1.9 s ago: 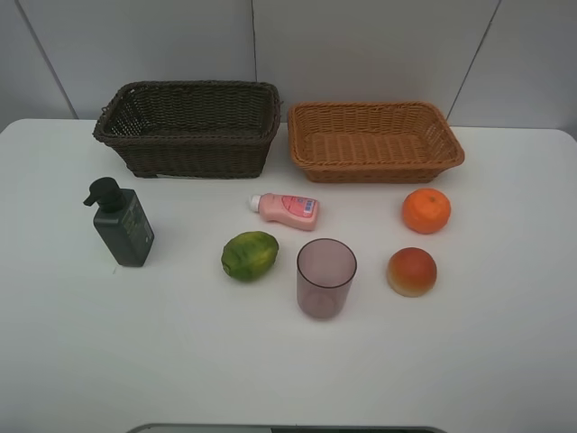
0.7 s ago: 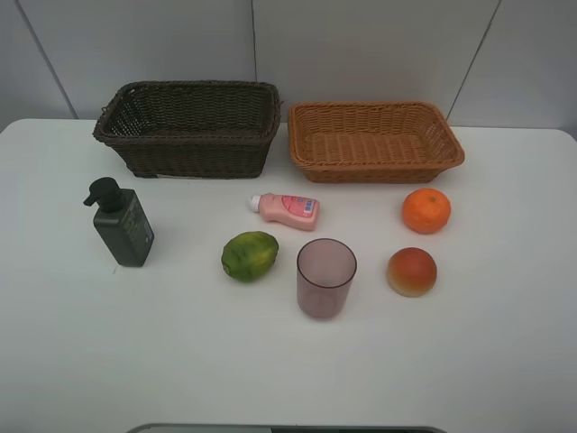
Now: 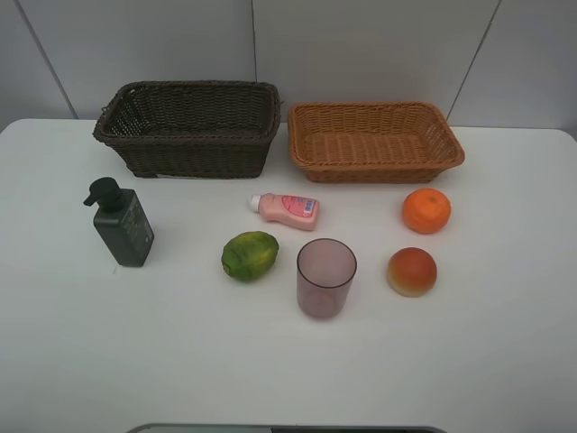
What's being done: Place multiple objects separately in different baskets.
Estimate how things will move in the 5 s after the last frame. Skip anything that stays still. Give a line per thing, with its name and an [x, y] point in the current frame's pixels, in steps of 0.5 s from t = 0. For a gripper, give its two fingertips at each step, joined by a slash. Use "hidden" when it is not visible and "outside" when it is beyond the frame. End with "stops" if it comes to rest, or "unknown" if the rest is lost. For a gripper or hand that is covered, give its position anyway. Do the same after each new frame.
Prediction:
black robot gripper: outside outside outside [462, 117]/[538, 125] [419, 151]/[488, 154] [418, 177]/[489, 180] [403, 221]/[473, 232] [388, 243]/[459, 256] [381, 258]/[451, 272] [375, 270]/[445, 284] [376, 279]/[439, 290]

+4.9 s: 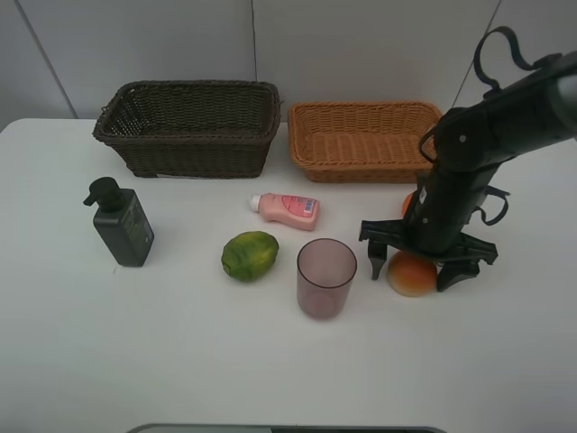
red-yellow peach: [412, 272] [411, 272] [411, 270] [421, 222] [419, 157] [397, 117] [382, 132] [380, 132] [380, 143] stops
black robot gripper: [375, 279]/[440, 290] [381, 279]/[434, 289] [385, 279]/[432, 287] [395, 234]/[443, 234] [396, 169]/[441, 167] [375, 128]/[415, 127] [363, 140]/[399, 140] [357, 137]/[404, 137] [356, 116]/[411, 119] [378, 150]/[436, 150] [391, 185]/[451, 183]

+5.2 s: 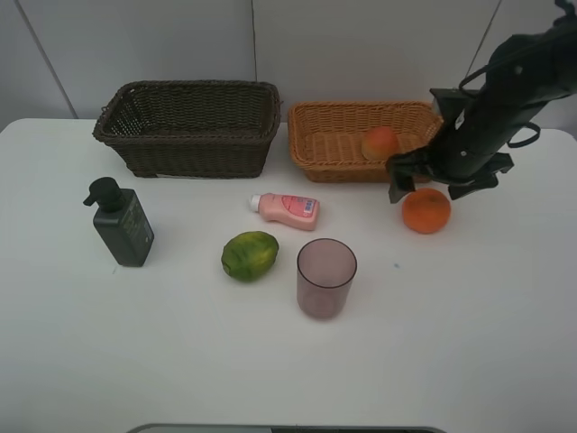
orange: [426, 210] [426, 210] [426, 210] [426, 210] [427, 210] [431, 207] [457, 178] [466, 129] [402, 110] [345, 112] [341, 123]
black robot gripper: [393, 201]/[453, 198] [405, 201]/[463, 199] [396, 212]/[453, 208] [397, 221]/[451, 215] [399, 220]/[450, 214] [402, 217]/[455, 211] [424, 189]/[484, 184] [431, 143]/[495, 136] [372, 122]/[428, 116] [318, 121]/[367, 115] [314, 133]/[363, 126]

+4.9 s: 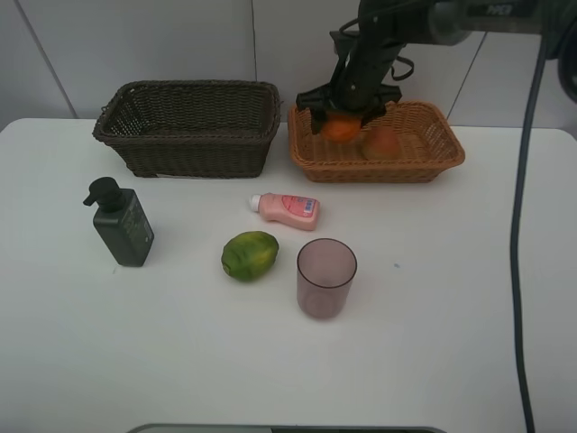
orange: [341, 124] [341, 122] [359, 119] stops
translucent purple cup: [325, 278] [325, 278] [325, 278] [325, 278] [325, 278] [325, 278] [325, 278] [323, 277] [317, 274] [311, 273] [306, 271]
black robot gripper: [315, 133]/[362, 125] [313, 133]/[366, 127] [334, 107]/[398, 99] [393, 136]/[468, 129] [415, 176]/[496, 169] [344, 241]/[418, 228] [327, 263]/[399, 248] [320, 275]/[385, 263] [312, 279]/[375, 273] [309, 279]/[373, 276] [313, 278]/[368, 280]

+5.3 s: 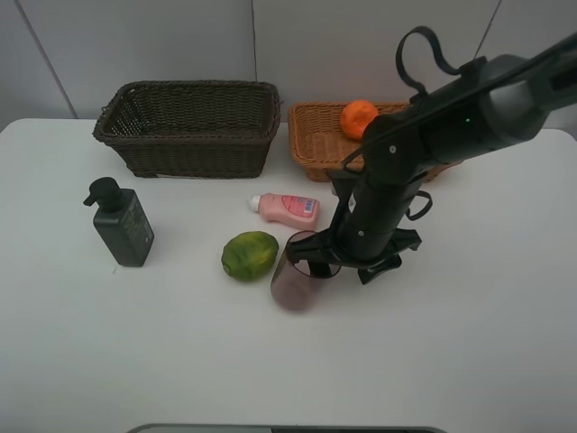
translucent purple cup: [304, 271] [315, 269] [321, 264] [319, 262] [317, 255] [313, 241] [296, 196] [254, 123] [218, 77] [204, 92] [209, 113]
black robot gripper: [317, 277]/[364, 282] [327, 275]/[356, 278] [335, 269]/[342, 269] [335, 264]/[341, 264] [333, 254]/[339, 254] [330, 239]/[336, 239] [314, 193]/[321, 193] [272, 121]/[278, 121] [235, 75]/[242, 75] [218, 91]/[224, 90] [212, 109]/[222, 108]

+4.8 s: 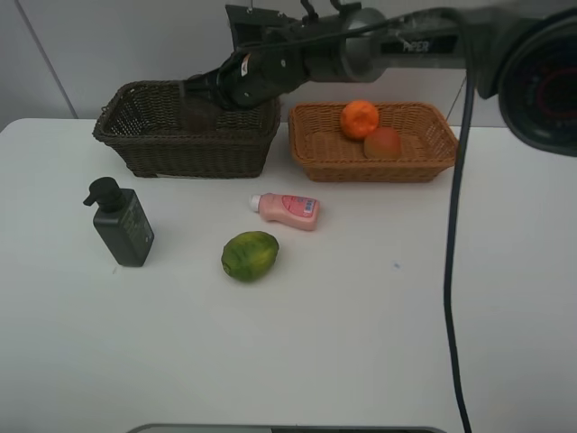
translucent purple cup: [200, 108] [226, 122] [236, 123] stops
black robot gripper: [213, 108]/[219, 107] [209, 109]/[228, 108] [215, 108]/[259, 101] [248, 136]/[292, 116] [271, 204]/[301, 168] [279, 243]/[285, 202] [268, 261]/[263, 219] [264, 274]/[254, 230] [268, 287]/[253, 240] [266, 288]/[251, 242] [261, 279]/[250, 241]

